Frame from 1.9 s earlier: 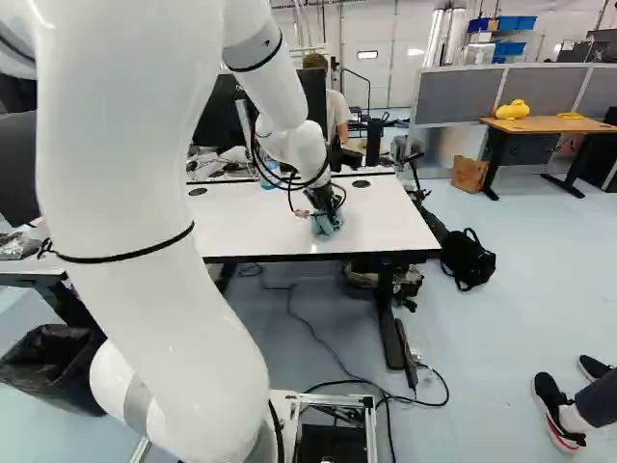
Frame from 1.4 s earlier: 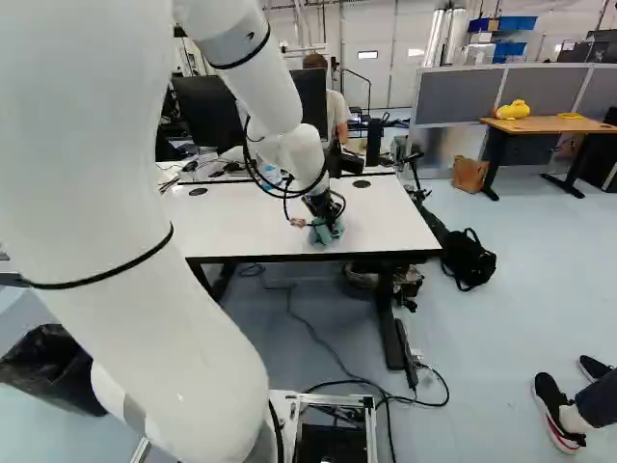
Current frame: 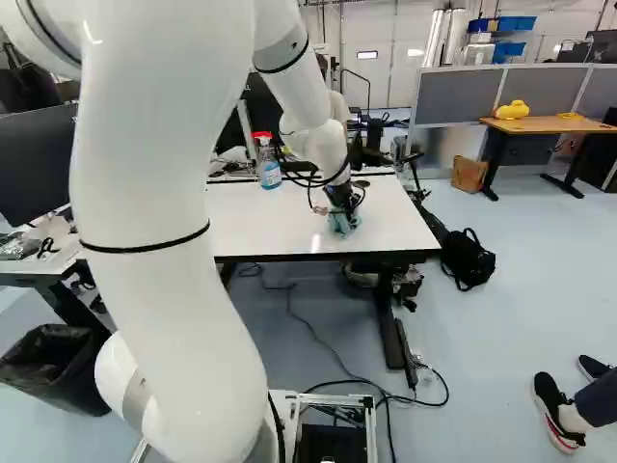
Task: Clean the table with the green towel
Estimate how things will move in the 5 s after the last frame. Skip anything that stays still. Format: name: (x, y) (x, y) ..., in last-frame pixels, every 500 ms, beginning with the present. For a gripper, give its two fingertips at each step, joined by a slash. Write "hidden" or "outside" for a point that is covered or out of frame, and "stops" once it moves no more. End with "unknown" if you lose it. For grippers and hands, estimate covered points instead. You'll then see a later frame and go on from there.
green towel: (343, 223) (334, 218) (320, 222) (315, 225) (308, 227) (299, 226) (290, 225) (288, 224) (289, 216) (291, 203) (295, 195)
robot's right gripper: (349, 220)/(352, 221) (337, 216)/(341, 217) (324, 220)/(328, 221) (317, 226)/(320, 228) (316, 220)/(320, 221) (303, 213)/(307, 214) (289, 216)/(293, 217) (287, 217)/(291, 218) (289, 210)/(293, 211) (293, 195)/(297, 196) (297, 188)/(301, 189)

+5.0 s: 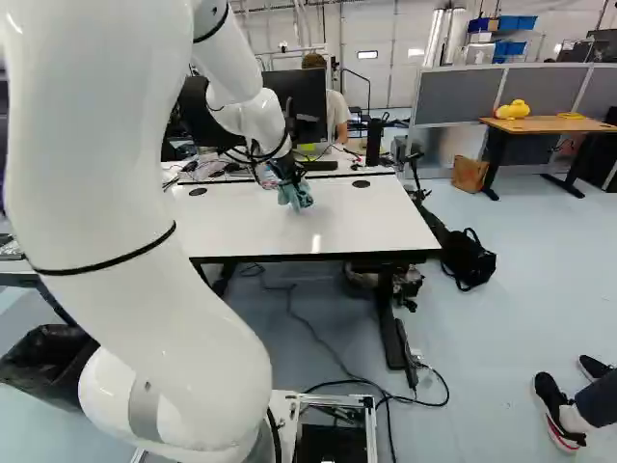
green towel: (295, 195) (299, 188) (302, 183) (302, 182) (301, 194) stops
robot's right gripper: (297, 188)/(301, 189) (301, 182)/(304, 183) (303, 177)/(307, 178) (303, 174)/(309, 175) (291, 169)/(320, 175) (289, 169)/(320, 176) (281, 174)/(314, 181) (274, 180)/(309, 186) (267, 186)/(303, 193) (259, 193)/(297, 199) (251, 199)/(291, 206)

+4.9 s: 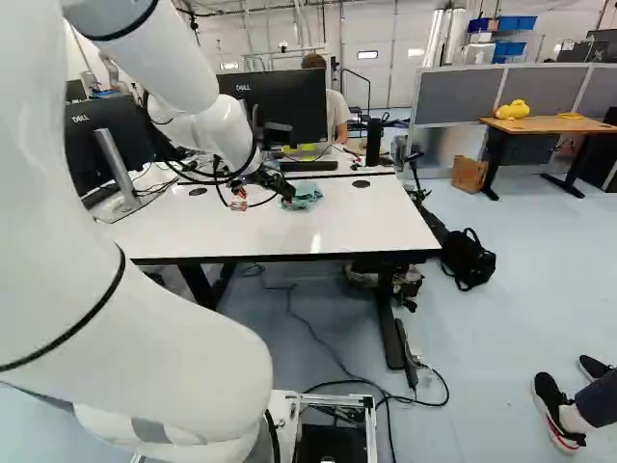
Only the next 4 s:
robot's right gripper: (252, 198)/(292, 205) (251, 199)/(291, 206) (253, 200)/(293, 207) (257, 203)/(297, 209) (262, 207)/(302, 212) (266, 212)/(306, 215) (266, 217)/(307, 218) (265, 220)/(307, 220) (264, 221)/(306, 222)

